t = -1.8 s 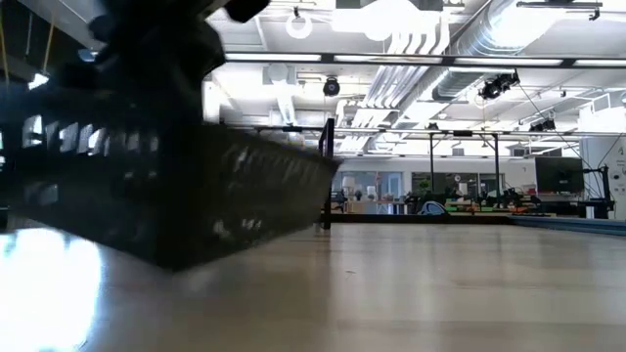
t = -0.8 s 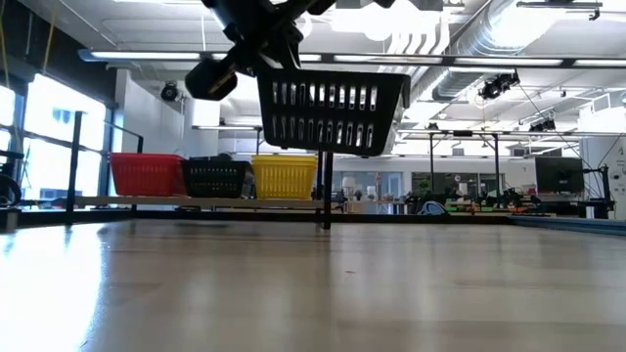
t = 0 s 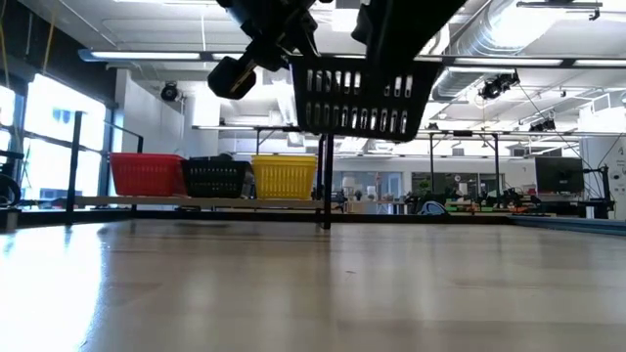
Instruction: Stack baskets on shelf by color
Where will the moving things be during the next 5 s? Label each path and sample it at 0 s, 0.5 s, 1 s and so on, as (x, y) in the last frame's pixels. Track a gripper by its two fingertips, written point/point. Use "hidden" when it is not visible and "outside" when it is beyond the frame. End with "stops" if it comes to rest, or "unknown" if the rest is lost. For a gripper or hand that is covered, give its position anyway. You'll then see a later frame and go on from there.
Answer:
black plastic basket: (360, 100) (360, 108) (365, 121) (350, 120) (294, 91) (235, 60) (236, 51) (237, 43) (234, 71) (229, 108) (227, 135)
robot's left gripper: (329, 89)/(329, 89) (323, 95)/(329, 89) (315, 108)/(333, 89) (282, 110)/(298, 96) (238, 58)/(251, 44) (201, 43)/(212, 33) (192, 37)/(202, 28) (153, 59)/(163, 56) stops
robot's right gripper: (383, 92)/(371, 103) (380, 104)/(379, 104) (381, 113)/(381, 113) (388, 98)/(388, 98) (320, 65)/(320, 65) (251, 35)/(251, 35) (257, 33)/(257, 33) (249, 21)/(249, 21) (223, 81)/(223, 81) (232, 130)/(232, 130) (233, 135)/(233, 135)

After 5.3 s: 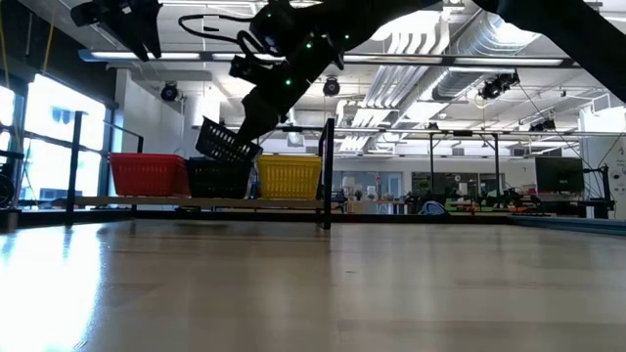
black plastic basket: (228, 143) (232, 143) (224, 170) (222, 176) (222, 176) (222, 176) (222, 176) (222, 176) (222, 176) (220, 176) (216, 176)
robot's left gripper: (149, 60)/(159, 58) (149, 60)/(159, 58) (149, 60)/(159, 58) (149, 61)/(159, 58) (149, 61)/(159, 58) (150, 62)/(159, 59) (174, 83)/(182, 80) (197, 108)/(208, 105) (209, 140)/(221, 140) (215, 156)/(225, 158) (202, 159)/(207, 161)
robot's right gripper: (235, 143)/(235, 143) (236, 143)/(237, 142) (232, 137)/(234, 134) (232, 146)/(234, 146) (224, 154)/(228, 153) (243, 122)/(247, 122) (288, 94)/(293, 94) (307, 88)/(312, 87) (311, 91)/(315, 90) (313, 92)/(317, 92) (315, 94)/(319, 94)

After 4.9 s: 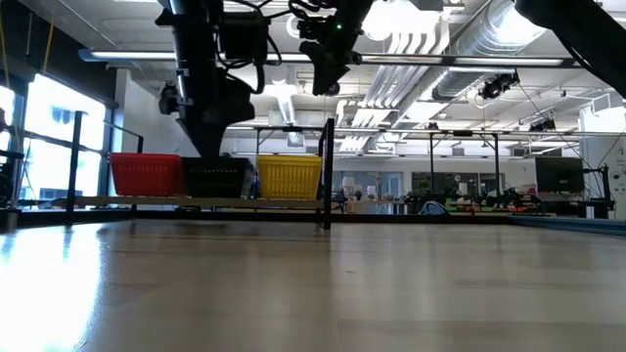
robot's left gripper: (208, 159)/(214, 161) (203, 160)/(206, 162) (204, 161)/(204, 163) (206, 160)/(203, 162) (208, 161)/(205, 163) (210, 161)/(209, 162) (204, 162)/(203, 163) (205, 163)/(202, 165) (202, 163)/(196, 166) (208, 148)/(203, 150) (233, 109)/(233, 110)
robot's right gripper: (315, 94)/(319, 93) (315, 94)/(319, 94) (315, 94)/(319, 94) (315, 94)/(319, 94) (315, 94)/(319, 94) (315, 94)/(319, 94) (314, 94)/(318, 93) (314, 94)/(318, 93) (314, 94)/(318, 93) (321, 90)/(325, 89) (345, 97)/(350, 99)

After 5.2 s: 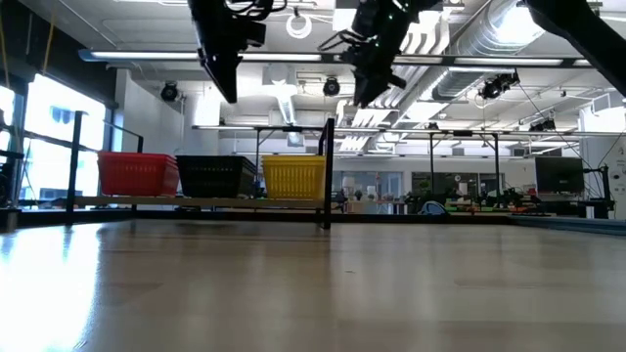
robot's left gripper: (232, 103)/(234, 103) (215, 88)/(221, 88) (199, 94)/(206, 95) (197, 95)/(203, 96) (197, 95)/(203, 96) (190, 99)/(199, 99) (183, 118)/(190, 121) (180, 143)/(181, 143) (175, 154)/(175, 154) (173, 166)/(173, 166) (179, 165)/(179, 165)
robot's right gripper: (354, 106)/(359, 108) (355, 145)/(360, 148) (343, 164)/(348, 168) (333, 167)/(339, 171) (323, 164)/(329, 169) (339, 162)/(345, 166) (351, 148)/(356, 151) stops

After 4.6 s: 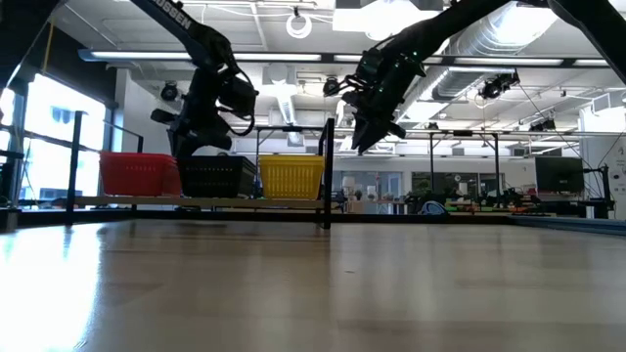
robot's left gripper: (176, 166)/(176, 166) (180, 164)/(180, 164) (190, 130)/(190, 130) (232, 101)/(232, 101) (212, 67)/(212, 67) (156, 63)/(156, 63) (138, 72)/(138, 72) (151, 88)/(151, 88) stops
robot's right gripper: (352, 148)/(357, 151) (352, 148)/(357, 151) (356, 145)/(361, 148) (361, 119)/(365, 121) (332, 96)/(336, 101) (312, 77)/(315, 85) (351, 26)/(354, 35) (428, 3)/(429, 11) (460, 73)/(460, 80) (470, 111)/(469, 117) (476, 142)/(476, 148)

